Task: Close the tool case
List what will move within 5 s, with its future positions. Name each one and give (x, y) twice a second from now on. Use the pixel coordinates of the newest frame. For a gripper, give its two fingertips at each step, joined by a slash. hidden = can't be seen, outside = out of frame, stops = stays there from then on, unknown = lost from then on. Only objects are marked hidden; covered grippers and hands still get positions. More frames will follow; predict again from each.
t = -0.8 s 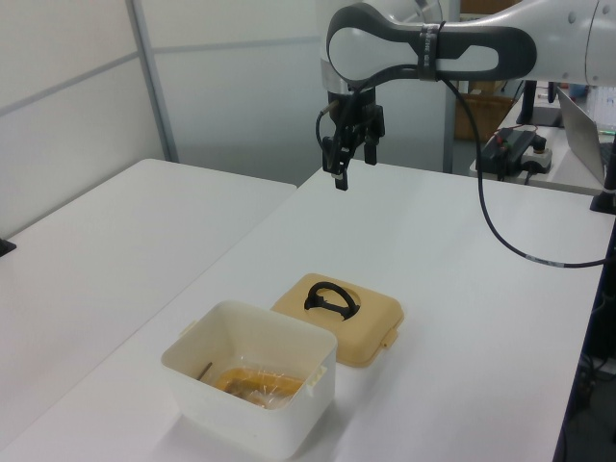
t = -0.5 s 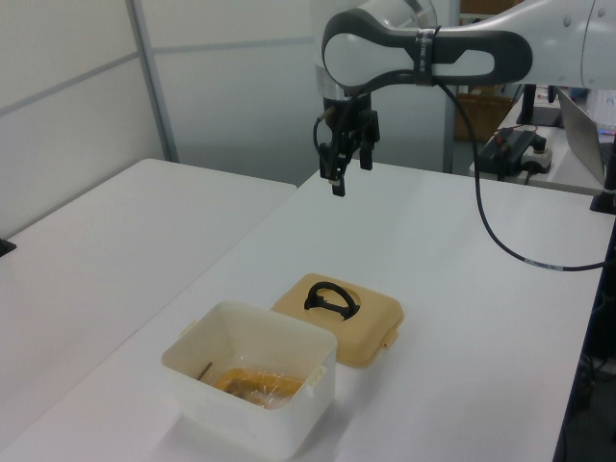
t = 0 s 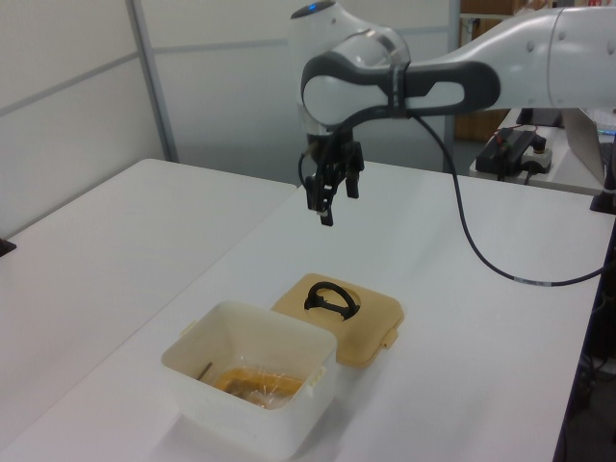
tan lid with black handle: (337, 319) (337, 319) (337, 319) (337, 319) (337, 319) (337, 318) (337, 309) (339, 273) (326, 266) (293, 291) (258, 324)
gripper: (354, 198)/(330, 224) (340, 221)/(317, 247) (338, 247)/(316, 274) (337, 269)/(314, 296) (341, 280)/(322, 301) (339, 290)/(333, 297) (335, 285)/(332, 288) (343, 244)/(340, 246) (334, 231)/(331, 234) (301, 256)/(298, 259) (258, 293)/(255, 296)

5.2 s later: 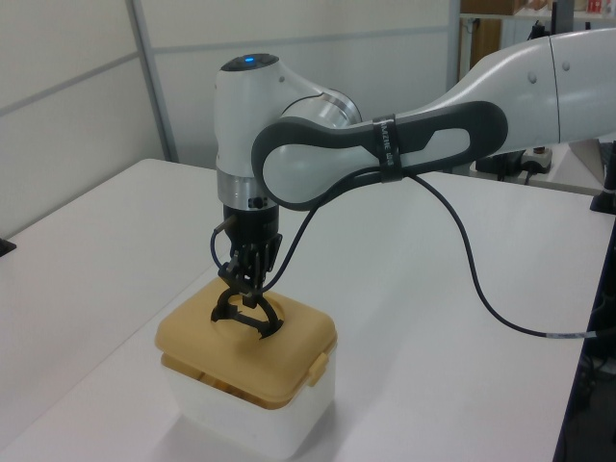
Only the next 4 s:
gripper: (254, 300)/(250, 304) (257, 305)/(250, 311) (265, 292)/(241, 316) (289, 259)/(258, 290) (340, 207)/(313, 234) (369, 179)/(344, 204) (374, 175)/(349, 200) (371, 171)/(347, 196) (370, 170)/(346, 194)

